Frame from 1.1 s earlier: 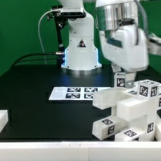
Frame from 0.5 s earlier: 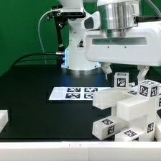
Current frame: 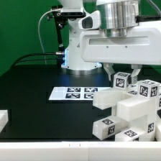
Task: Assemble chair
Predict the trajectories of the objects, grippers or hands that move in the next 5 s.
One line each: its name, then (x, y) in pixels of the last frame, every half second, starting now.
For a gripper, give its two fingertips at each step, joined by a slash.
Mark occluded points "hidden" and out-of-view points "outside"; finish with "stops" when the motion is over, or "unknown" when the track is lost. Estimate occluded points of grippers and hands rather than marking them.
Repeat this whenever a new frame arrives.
white tagged chair nut: (122, 81) (124, 81) (129, 81) (131, 81) (131, 81) (131, 81) (131, 82) (132, 82) stops
white chair assembly: (134, 115) (135, 116) (138, 117) stops
gripper: (116, 81)/(131, 83) (120, 81)/(127, 83) (127, 80)/(129, 84) (128, 80)/(131, 84) (122, 79)/(140, 85) (119, 80)/(147, 83) (128, 81)/(138, 83) (131, 81)/(136, 83) (126, 79)/(144, 83) (119, 80)/(148, 82) (123, 82)/(142, 82)

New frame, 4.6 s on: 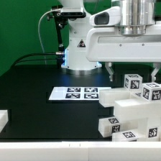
white tagged chair nut: (133, 82) (132, 82) (132, 82) (135, 83) (139, 83) (139, 83) (140, 83) (138, 83) (137, 83) (140, 84) (144, 84)
gripper: (118, 81)/(148, 82) (126, 81)/(139, 82) (127, 81)/(138, 83) (132, 81)/(138, 83) (136, 81)/(140, 84) (128, 80)/(149, 84) (125, 81)/(155, 83) (134, 82)/(147, 83) (134, 82)/(144, 84) (139, 82)/(143, 85) (145, 82)/(145, 85)

